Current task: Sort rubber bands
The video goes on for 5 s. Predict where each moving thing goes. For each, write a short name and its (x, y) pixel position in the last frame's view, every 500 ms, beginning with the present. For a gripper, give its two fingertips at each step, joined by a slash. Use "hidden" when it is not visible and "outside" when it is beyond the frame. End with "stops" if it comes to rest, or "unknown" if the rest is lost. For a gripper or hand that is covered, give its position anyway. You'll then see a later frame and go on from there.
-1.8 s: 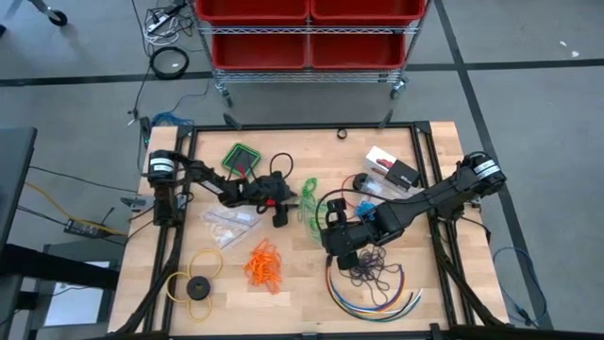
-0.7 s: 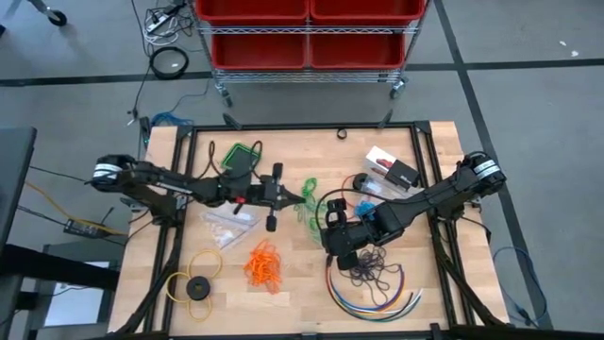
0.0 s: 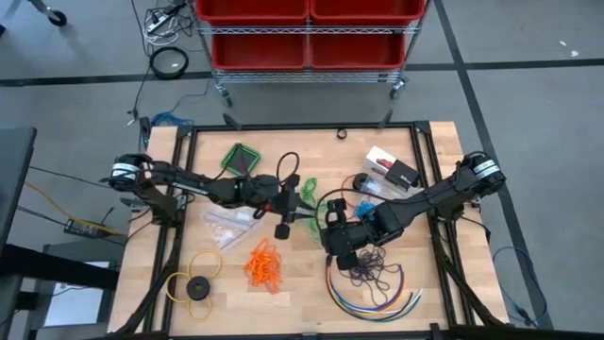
small green rubber band bundle: (305, 212) (305, 212) (305, 212) (305, 212) (305, 212) (305, 212) (305, 212) (306, 212) (299, 222) (290, 232) (290, 232)
robot's left gripper: (314, 210)/(313, 217) (307, 194)/(306, 205) (292, 189)/(293, 200) (286, 200)/(288, 210) (293, 210)/(294, 219) (296, 211)/(298, 220) (296, 209)/(299, 218) (303, 215)/(303, 216) (297, 224)/(297, 224) (297, 217)/(297, 217) (304, 219)/(304, 219)

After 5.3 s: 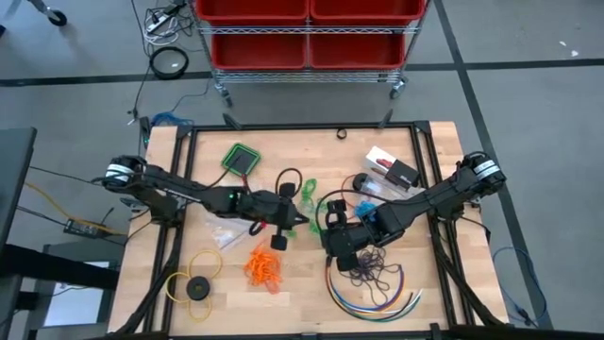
small green rubber band bundle: (290, 232) (290, 232) (290, 232) (291, 233) (292, 234) (293, 234) (300, 225) (307, 219) (312, 223) stops
robot's left gripper: (309, 219)/(309, 221) (310, 207)/(310, 220) (296, 202)/(295, 215) (279, 221)/(278, 233) (285, 231)/(282, 243) (291, 231)/(289, 239) (290, 231)/(290, 232) (310, 218)/(310, 219) (314, 211)/(312, 221) (309, 209)/(305, 223) (312, 192)/(310, 206)

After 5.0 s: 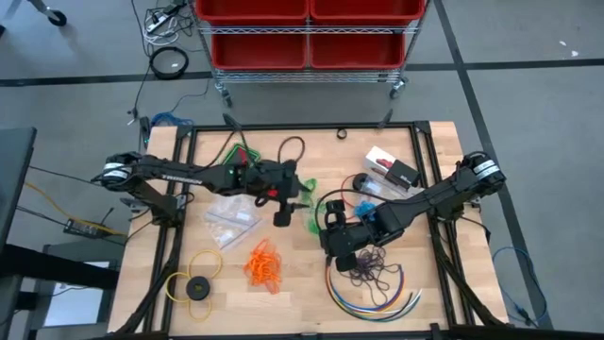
robot's left gripper: (312, 192)/(310, 206) (291, 170)/(291, 183) (291, 196)/(290, 207) (302, 197)/(300, 209) (300, 209)/(300, 209) (297, 197)/(297, 197) (294, 191)/(294, 191) (292, 192)/(292, 193) (291, 191)/(290, 198) (291, 194)/(290, 195) (304, 201)/(304, 201)
robot's right gripper: (321, 235)/(321, 235) (324, 232)/(324, 232) (328, 220)/(328, 220) (331, 220)/(331, 220) (330, 225)/(330, 225) (325, 232)/(325, 232) stops

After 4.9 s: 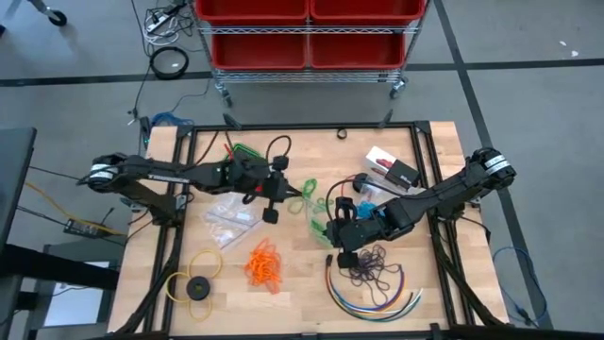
robot's left gripper: (302, 195)/(302, 195) (309, 214)/(309, 214) (316, 211)/(315, 215) (313, 205)/(309, 222) (289, 203)/(286, 218) (291, 204)/(288, 217) (293, 216)/(293, 216) (292, 223)/(292, 223) (308, 222)/(308, 222) (314, 215)/(312, 221) (312, 200)/(308, 211)

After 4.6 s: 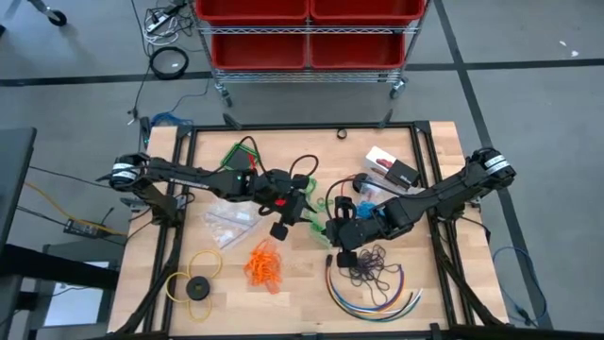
clear plastic bag of green rubber bands: (320, 224) (319, 224) (317, 224) (305, 234) (298, 241) stops
small green rubber band bundle: (318, 227) (317, 226) (316, 226) (312, 231) (309, 234) (309, 234) (309, 234) (309, 234) hidden hidden hidden
loose green rubber band: (308, 191) (308, 191) (308, 191) (308, 191) (308, 191) (307, 191) (302, 191) (298, 193) (288, 198) (283, 203) (281, 205)
robot's left gripper: (315, 213)/(312, 221) (308, 188)/(306, 200) (295, 178)/(293, 189) (304, 186)/(304, 195) (304, 190)/(304, 195) (306, 185)/(306, 186) (296, 186)/(295, 187) (291, 186)/(290, 192) (280, 203)/(279, 207) (274, 207)/(272, 212) (270, 222)/(269, 226)
robot's right gripper: (322, 233)/(322, 233) (323, 233)/(323, 233) (322, 233)/(322, 233) (322, 232)/(322, 232) (322, 232)/(322, 232) (322, 233)/(322, 233) (307, 248)/(307, 245) (296, 252)/(297, 244) (289, 250)/(290, 242) stops

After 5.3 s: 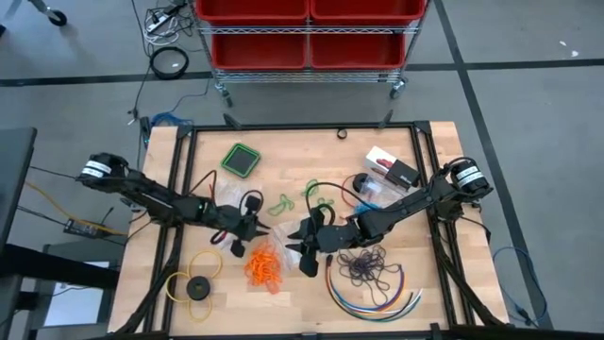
clear plastic bag of green rubber bands: (298, 241) (298, 241) (298, 241) (298, 241) (300, 242) (295, 241) (301, 241) (310, 239) stops
small green rubber band bundle: hidden hidden hidden hidden (315, 237) (300, 245) hidden hidden hidden hidden hidden
robot's left gripper: (270, 229)/(269, 234) (271, 228)/(268, 239) (272, 229)/(268, 240) (283, 222)/(281, 229) (292, 223)/(292, 223) (299, 220)/(299, 220) (301, 227)/(301, 227) (315, 225)/(315, 225) (314, 217)/(314, 217) (312, 219)/(312, 219) (311, 221)/(311, 222)
robot's right gripper: (286, 245)/(288, 238) (286, 245)/(288, 237) (286, 244)/(288, 237) (286, 245)/(288, 237) (290, 268)/(289, 262) (296, 259)/(295, 252) (298, 255)/(297, 244) (300, 263)/(299, 253) (298, 249)/(298, 240) (300, 258)/(298, 251) (297, 252)/(295, 244)

